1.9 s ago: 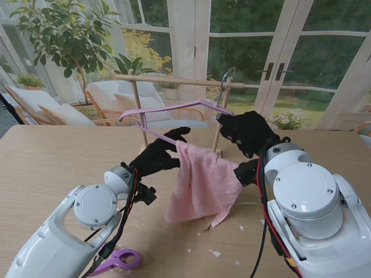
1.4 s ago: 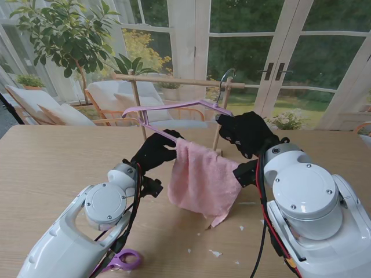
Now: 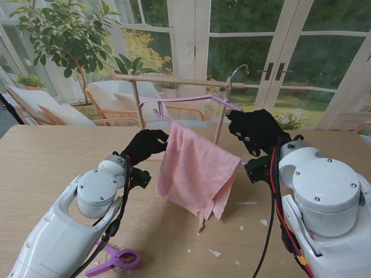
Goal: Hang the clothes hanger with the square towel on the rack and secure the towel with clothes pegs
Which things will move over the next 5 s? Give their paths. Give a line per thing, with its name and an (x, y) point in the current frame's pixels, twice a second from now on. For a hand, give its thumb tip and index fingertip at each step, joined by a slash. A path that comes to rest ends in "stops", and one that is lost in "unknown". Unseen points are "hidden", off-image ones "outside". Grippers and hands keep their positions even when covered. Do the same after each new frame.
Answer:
purple clothes hanger: (210, 120) (213, 118) (212, 119) (209, 121) (210, 122) (213, 120) (209, 120) (211, 123) (209, 134) (204, 138) (200, 138)
pink square towel: (198, 171) (203, 168) (204, 170) (201, 172) (200, 171) (195, 169) (197, 169) (197, 166) (198, 180) (195, 184) (193, 186)
left hand: (170, 147)/(171, 139) (166, 141)/(171, 128) (169, 142)/(174, 130) (176, 146)/(179, 136) (173, 141)/(175, 132) (169, 134)/(168, 127) (166, 138)/(166, 126) (148, 135)/(147, 105) (165, 133)/(168, 99) (187, 138)/(194, 103) (190, 134)/(190, 110)
right hand: (227, 114)/(234, 114) (231, 111)/(238, 111) (229, 113)/(237, 112) (224, 115)/(232, 115) (228, 115)/(236, 115) (236, 112)/(243, 113) (230, 114)/(238, 114) (231, 121)/(242, 121) (225, 126)/(235, 125) (216, 132)/(229, 130) (211, 133)/(225, 128)

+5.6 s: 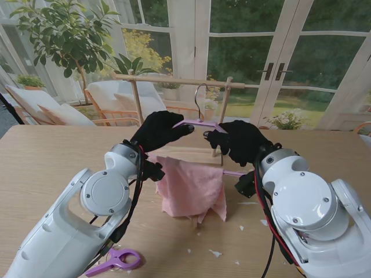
purple clothes hanger: (196, 138) (195, 133) (193, 127) (194, 110) (196, 111) (196, 112) (196, 113) (196, 114) (196, 111) stops
pink square towel: (190, 188) (189, 185) (185, 182) (182, 173) (183, 178) (183, 179) (182, 179) (182, 180) (188, 178) (193, 177) (190, 177)
left hand: (194, 128)/(184, 118) (190, 126)/(180, 116) (185, 119)/(175, 111) (185, 104)/(173, 96) (186, 105)/(174, 96) (187, 106)/(174, 97) (187, 107)/(174, 98) (187, 108)/(174, 99) (186, 108)/(172, 99) (185, 109)/(169, 99) (183, 107)/(168, 98)
right hand: (204, 135)/(219, 125) (209, 137)/(218, 117) (231, 145)/(236, 123) (240, 182)/(226, 168) (232, 169)/(226, 154) (224, 164)/(223, 150) (217, 163)/(219, 149) (209, 162)/(215, 149) (218, 160)/(222, 148) (222, 159)/(226, 147) (222, 159)/(227, 149)

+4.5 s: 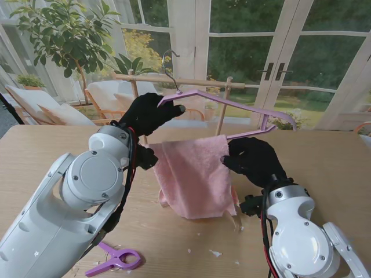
purple clothes hanger: (197, 109) (194, 111) (192, 112) (191, 114) (190, 113) (189, 113) (190, 109) (191, 111) (193, 118) (194, 122) (193, 122)
pink square towel: (193, 177) (190, 177) (187, 177) (186, 180) (186, 180) (182, 177) (182, 172) (185, 173) (185, 179) stops
left hand: (185, 109)/(169, 99) (183, 107)/(168, 98) (180, 105)/(168, 97) (179, 107)/(166, 99) (178, 107)/(164, 100) (179, 105)/(167, 98) (182, 103)/(169, 96) (183, 104)/(171, 96) (185, 112)/(174, 102) (186, 116)/(176, 106) (186, 116)/(175, 106)
right hand: (221, 159)/(225, 147) (222, 159)/(227, 149) (223, 158)/(228, 152) (218, 163)/(224, 155) (216, 159)/(224, 151) (223, 165)/(230, 150) (223, 174)/(226, 158) (222, 173)/(225, 155) (225, 168)/(232, 150) (227, 168)/(231, 152) (224, 171)/(224, 157)

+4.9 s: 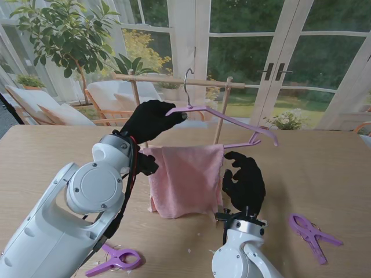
purple clothes hanger: (193, 122) (193, 124) (191, 126) (188, 127) (188, 123) (188, 119) (186, 117) (188, 119) (194, 124) (198, 126) (203, 125)
pink square towel: (185, 180) (185, 181) (183, 183) (190, 181) (201, 179) (204, 177) (200, 175) (201, 175) (206, 179) (210, 183) (214, 183)
left hand: (186, 116)/(176, 106) (187, 117)/(176, 108) (185, 118)/(174, 109) (182, 118)/(171, 110) (180, 114)/(169, 106) (178, 109)/(167, 102) (178, 109)/(167, 100) (181, 110)/(170, 101) (188, 115)/(178, 105) (192, 118)/(182, 107) (184, 122)/(176, 109)
right hand: (227, 170)/(225, 156) (220, 168)/(224, 159) (215, 166)/(220, 158) (227, 154)/(231, 147) (243, 159)/(248, 153) (248, 170)/(254, 160) (250, 170)/(257, 151) (245, 161)/(254, 133) (233, 142)/(242, 112) (224, 131)/(234, 117) (222, 122)/(232, 118)

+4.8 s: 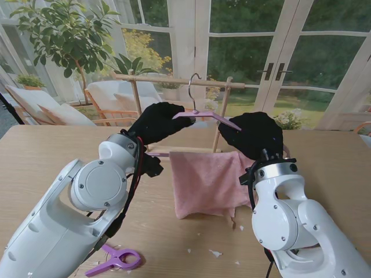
purple clothes hanger: (201, 128) (208, 120) (216, 112) (206, 113) (206, 116) (208, 116) (207, 117) (206, 117) (207, 117) (209, 117) (212, 109)
pink square towel: (213, 185) (217, 180) (221, 176) (211, 177) (213, 181) (214, 180) (213, 181) (214, 179) (211, 183) (208, 181) (211, 173)
left hand: (195, 119)/(184, 108) (165, 127)/(161, 110) (137, 135)/(139, 111) (164, 171)/(169, 145) (168, 169)/(170, 144) (166, 173)/(171, 146) (170, 175)/(174, 151) (179, 169)/(180, 152) (176, 169)/(176, 149) (169, 162)/(171, 147) (163, 156)/(163, 144)
right hand: (219, 125)/(230, 120) (227, 116)/(237, 114) (235, 108)/(245, 107) (230, 109)/(239, 108) (230, 112)/(239, 111) (231, 112)/(241, 111) (230, 113)/(239, 112) (228, 113)/(238, 112) (229, 114)/(239, 112) (232, 112)/(242, 112) (237, 106)/(249, 108)

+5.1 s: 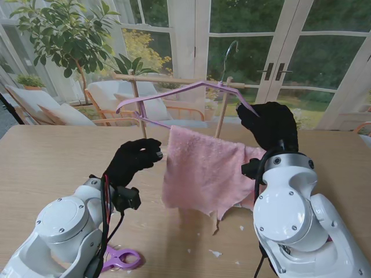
pink square towel: (212, 172) (209, 174) (210, 178) (209, 177) (210, 175) (208, 169) (204, 169) (206, 171) (209, 171) (204, 172) (200, 172)
left hand: (162, 155)/(161, 143) (166, 156)/(170, 135) (173, 150)/(171, 139) (165, 142)/(165, 135) (162, 150)/(161, 141) (161, 165)/(160, 156) (150, 164)/(151, 148) (143, 166)/(140, 151) (145, 171)/(143, 145) (153, 169)/(151, 140) (156, 167)/(154, 152)
right hand: (238, 105)/(250, 107) (235, 106)/(247, 107) (233, 110)/(244, 110) (239, 108)/(250, 109) (239, 107)/(250, 107) (240, 101)/(252, 101) (240, 101)/(252, 100) (239, 102)/(250, 101) (239, 101)/(250, 100) (234, 102)/(246, 102) (231, 102)/(242, 101)

